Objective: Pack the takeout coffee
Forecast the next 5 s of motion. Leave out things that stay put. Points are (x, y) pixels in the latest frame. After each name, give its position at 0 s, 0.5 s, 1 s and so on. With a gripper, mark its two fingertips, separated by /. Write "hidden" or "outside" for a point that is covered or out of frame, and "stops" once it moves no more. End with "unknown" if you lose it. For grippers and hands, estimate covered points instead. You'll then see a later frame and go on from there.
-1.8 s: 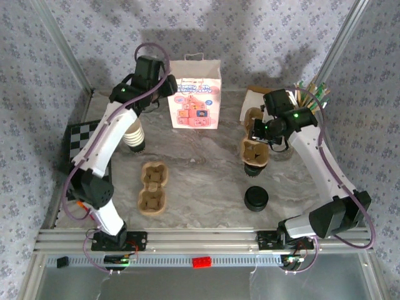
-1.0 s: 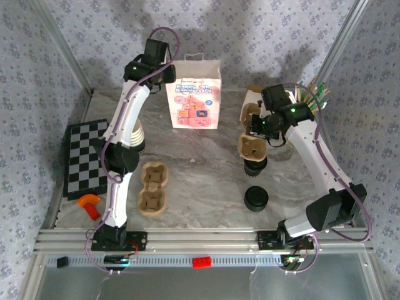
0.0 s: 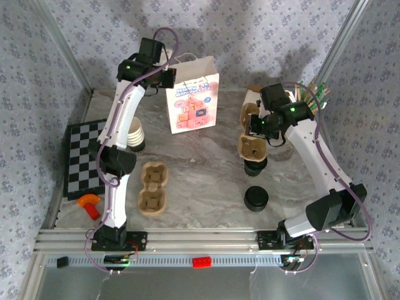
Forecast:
white printed paper bag: (192, 96) (196, 120) (202, 148) (202, 147) (202, 147) (202, 147) (203, 148) (207, 150) (202, 153) stops
brown pulp cup carrier: (252, 133) (259, 138) (264, 142) (263, 141) (257, 139) (254, 138) (252, 137) (251, 133) (241, 131) (223, 124) (213, 118)
robot's left gripper: (169, 80)/(169, 80) (175, 102)/(175, 102) (183, 108)/(187, 110) (162, 95)/(175, 98) (174, 127)/(187, 126) (179, 138)/(194, 136) (184, 136)/(189, 135) (191, 133)/(191, 133) (189, 133)/(195, 133) (189, 132)/(189, 132) (187, 131)/(187, 131)
robot's right gripper: (249, 132)/(255, 134) (257, 138)/(263, 139) (261, 143)/(267, 144) (260, 141)/(266, 142) (253, 139)/(259, 140) (247, 138)/(253, 139) (248, 138)/(254, 139) (249, 133)/(255, 134) (238, 131)/(244, 132) (218, 122)/(224, 123) (206, 117)/(212, 118)

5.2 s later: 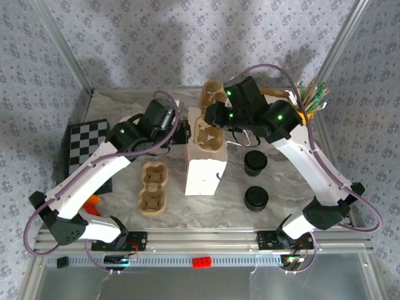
brown pulp cup carrier: (211, 117) (212, 124) (211, 125) (208, 133) (207, 135) (206, 137) (205, 139) (204, 141) (202, 144) (201, 146) (200, 146)
robot's left gripper: (187, 130)/(187, 130) (191, 129)/(191, 129) (191, 127)/(191, 127) (189, 127)/(189, 127) (188, 126)/(188, 126) (189, 126)/(189, 126) (185, 126)/(185, 126) (183, 125)/(183, 125) (182, 125)/(183, 125) (182, 124)/(182, 124) (180, 122)/(180, 122)
robot's right gripper: (208, 116)/(214, 118) (210, 124)/(217, 125) (208, 124)/(214, 126) (207, 133)/(213, 134) (204, 141)/(210, 142) (206, 138)/(212, 140) (203, 140)/(210, 141) (201, 144)/(208, 145) (199, 144)/(211, 145) (196, 138)/(210, 139) (197, 137)/(211, 137)

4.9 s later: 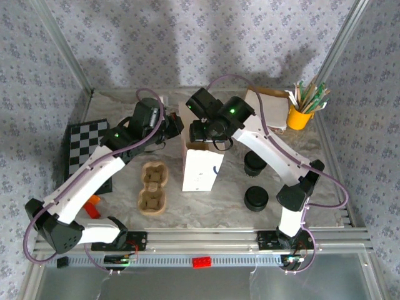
white printed paper bag: (202, 149) (202, 149) (200, 150) (199, 151) (198, 151) (195, 150) (195, 150) (196, 150) (204, 142) (199, 133) (199, 133)
brown pulp cup carrier: (200, 146) (200, 147) (198, 148) (198, 150) (197, 151) (194, 153) (194, 154) (194, 154) (200, 149) (197, 139) (197, 139)
robot's left gripper: (180, 123)/(180, 123) (177, 124)/(182, 123) (166, 131)/(177, 128) (165, 140)/(180, 138) (172, 135)/(183, 134) (157, 138)/(172, 135) (169, 134)/(183, 133) (176, 133)/(177, 133) (184, 123)/(184, 123) (179, 118)/(183, 116) (170, 121)/(181, 118)
robot's right gripper: (196, 137)/(211, 136) (196, 138)/(210, 137) (195, 140)/(209, 138) (195, 141)/(209, 139) (196, 139)/(209, 136) (196, 137)/(208, 134) (203, 137)/(216, 133) (213, 137)/(226, 135) (227, 131)/(242, 130) (236, 128)/(252, 128) (250, 140)/(274, 142)

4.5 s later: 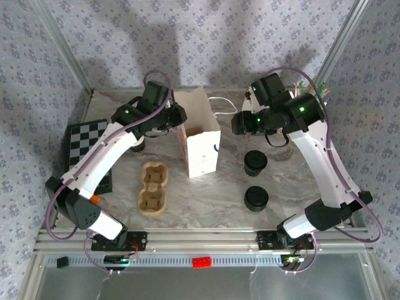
robot's left gripper: (179, 118)/(183, 116) (170, 121)/(181, 118) (166, 128)/(178, 126) (165, 127)/(178, 125) (164, 127)/(176, 125) stops
robot's right gripper: (236, 128)/(252, 128) (251, 141)/(274, 143) (250, 155)/(271, 161) (247, 156)/(266, 163) (248, 156)/(264, 160) (247, 157)/(267, 158) (247, 154)/(267, 158) (247, 155)/(267, 159) (249, 157)/(266, 160) (251, 157)/(266, 159) (247, 159)/(263, 159)

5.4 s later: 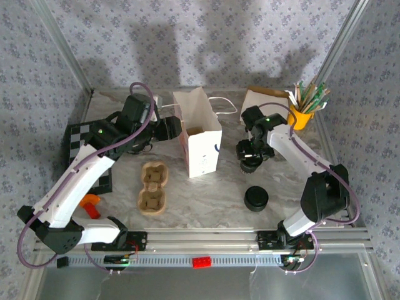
black lidded coffee cup: (251, 161) (251, 161) (251, 160) (252, 163) (252, 163) (252, 163) (252, 163) (252, 163) (253, 164) (257, 163) (259, 156)
robot's left gripper: (160, 129)/(177, 125) (160, 128)/(177, 125) (160, 128)/(177, 125) (160, 128)/(177, 125) (160, 128)/(177, 125) (160, 128)/(177, 125) (160, 128)/(177, 125) (160, 128)/(177, 125) (159, 129)/(176, 126) (163, 133)/(181, 131) (178, 129)/(194, 127)
robot's right gripper: (243, 157)/(262, 156) (242, 155)/(262, 153) (240, 156)/(259, 153) (240, 157)/(260, 153) (242, 158)/(262, 157) (243, 158)/(264, 158) (244, 158)/(264, 159) (243, 157)/(262, 158) (246, 158)/(261, 159) (250, 155)/(266, 156) (253, 148)/(270, 149)

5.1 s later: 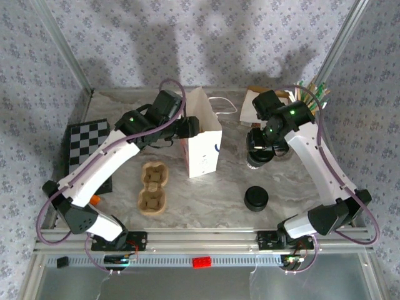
white printed paper bag: (199, 133) (198, 133) (198, 132) (199, 133) (201, 135) (204, 139) (205, 142) stops
black lidded coffee cup: (259, 155) (254, 147) (244, 136) (231, 126) (218, 117) (214, 120) (215, 131) (212, 136) (208, 138) (206, 139) (205, 140)
robot's left gripper: (180, 128)/(194, 126) (179, 124)/(184, 123) (182, 124)/(182, 124) (185, 125)/(185, 125) (189, 127)/(190, 127) (193, 126)/(193, 126) (196, 130)/(196, 130) (196, 129)/(196, 129) (191, 134)/(193, 132) (187, 133)/(188, 132) (186, 132)/(186, 132)
robot's right gripper: (253, 148)/(270, 148) (248, 142)/(266, 141) (242, 132)/(260, 130) (231, 120)/(248, 119) (217, 110)/(233, 109) (215, 113)/(231, 113) (212, 127)/(228, 126) (206, 131)/(222, 131) (202, 135)/(218, 134) (197, 139)/(212, 138) (197, 139)/(212, 137)

